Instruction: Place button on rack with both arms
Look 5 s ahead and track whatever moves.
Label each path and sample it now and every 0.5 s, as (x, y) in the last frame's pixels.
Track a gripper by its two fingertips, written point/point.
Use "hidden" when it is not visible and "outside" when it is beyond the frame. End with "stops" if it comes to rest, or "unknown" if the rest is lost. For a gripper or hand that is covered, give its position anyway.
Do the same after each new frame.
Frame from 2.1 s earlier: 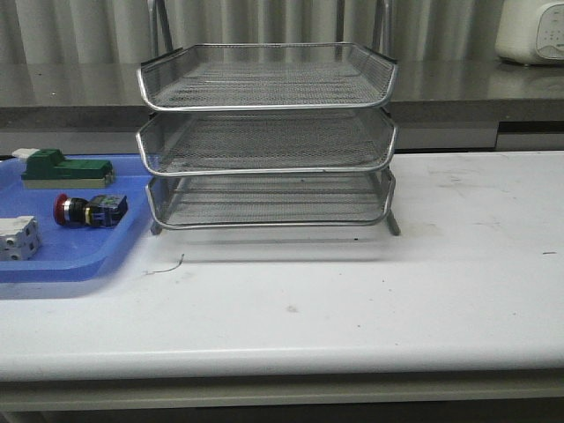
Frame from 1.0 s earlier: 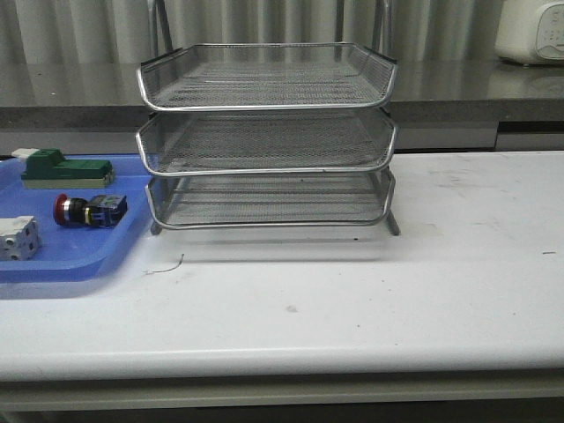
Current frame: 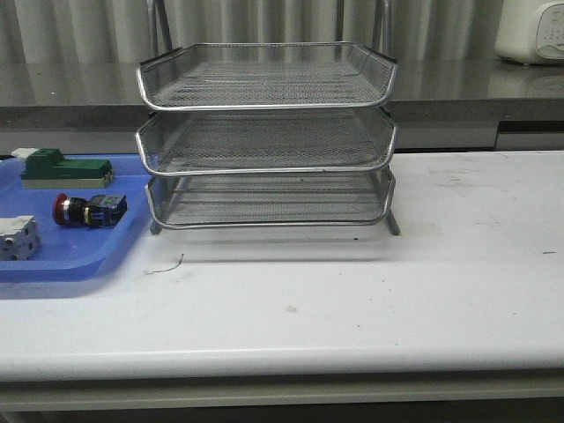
silver mesh tray: (267, 140) (267, 140) (267, 140) (267, 140) (267, 140) (267, 140) (266, 139) (265, 138) (262, 146) (260, 165) (260, 183)
robot's right gripper: outside outside outside (552, 57)/outside (440, 106)/(497, 152) (384, 123)/(417, 166) (370, 130)/(387, 154) (374, 144)/(379, 151) (376, 152)/(381, 159) (396, 203)/(402, 211) (398, 212)/(415, 236)

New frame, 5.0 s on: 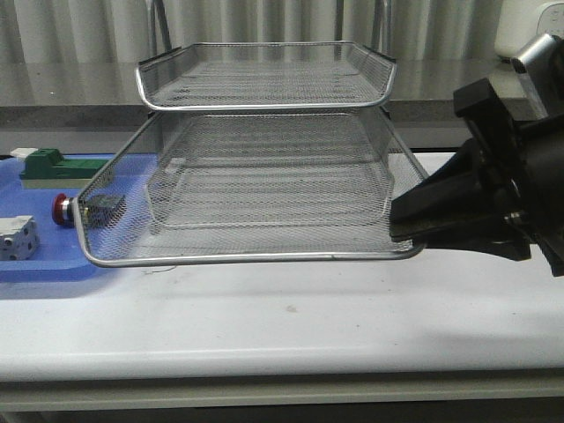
robot's left gripper: outside outside outside outside outside outside outside (3, 128)/(36, 146) (74, 184)/(99, 203) (83, 211)/(107, 230) (91, 213)/(102, 223)
robot's right gripper: (398, 213)/(415, 235) (448, 96)/(471, 121) outside outside outside stops

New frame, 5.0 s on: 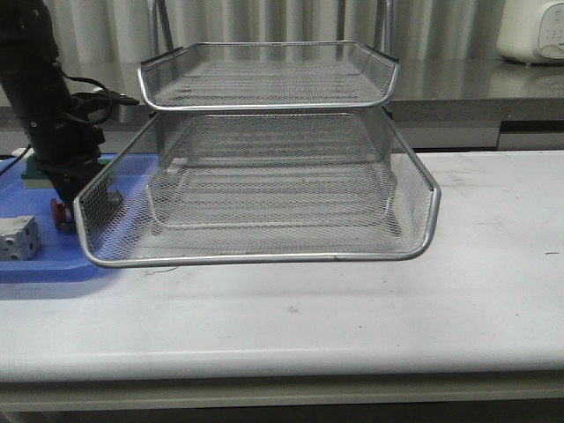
red push button switch: (86, 211) (69, 198) (89, 107) (111, 20) (229, 97) (247, 178) stops
robot's left gripper: (91, 213)/(102, 223) (71, 201)/(83, 210) (7, 100)/(22, 104) (109, 21)/(125, 24) (257, 83)/(273, 88) (259, 174)/(280, 186) (256, 130)/(290, 144) (191, 53)/(201, 58) outside outside outside

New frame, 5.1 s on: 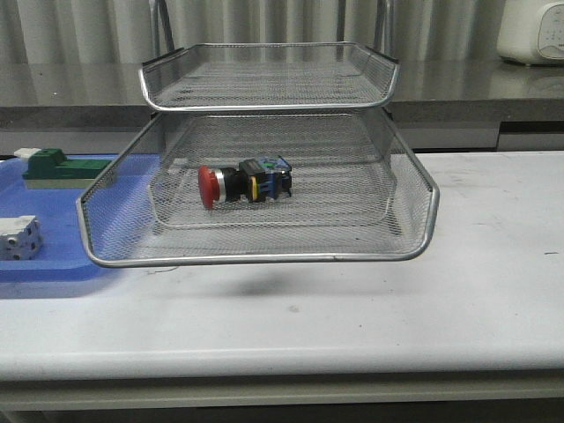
red push button switch: (245, 182) (245, 182) (245, 182) (245, 182) (246, 176) (249, 161) (252, 146) (255, 137) stops
silver mesh tray: (260, 183) (260, 183) (260, 183) (260, 183) (260, 178) (262, 165) (263, 152) (265, 143) stops
robot's right gripper: outside outside outside (262, 221)/(262, 221) (210, 308)/(210, 308) (239, 282)/(239, 282) (260, 176)/(260, 175) (250, 169)/(250, 169) (283, 47)/(283, 47) outside outside

